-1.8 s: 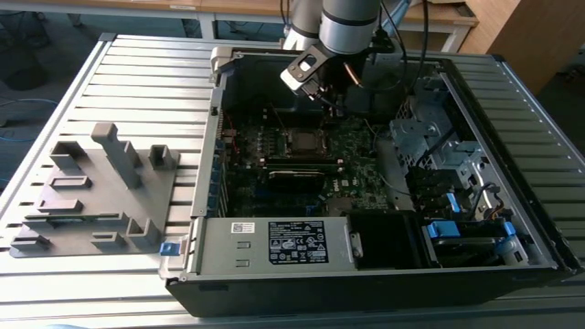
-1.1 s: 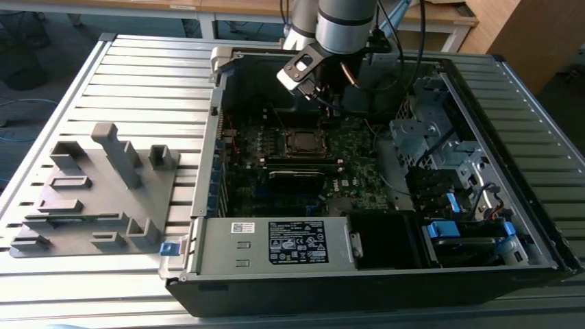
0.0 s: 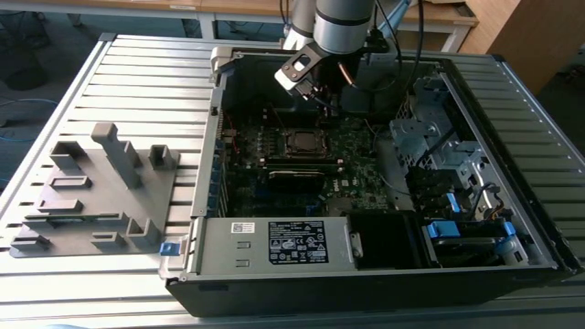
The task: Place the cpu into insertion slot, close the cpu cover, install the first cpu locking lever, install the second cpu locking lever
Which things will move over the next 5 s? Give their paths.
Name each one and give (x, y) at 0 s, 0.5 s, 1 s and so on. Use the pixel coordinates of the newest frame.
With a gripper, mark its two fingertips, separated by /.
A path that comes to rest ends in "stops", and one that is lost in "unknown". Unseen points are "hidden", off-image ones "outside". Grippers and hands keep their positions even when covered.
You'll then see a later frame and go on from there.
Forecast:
gripper: (326, 130)/(326, 130) (321, 130)/(321, 130) (316, 131)/(316, 130) (313, 132)/(313, 131) stops

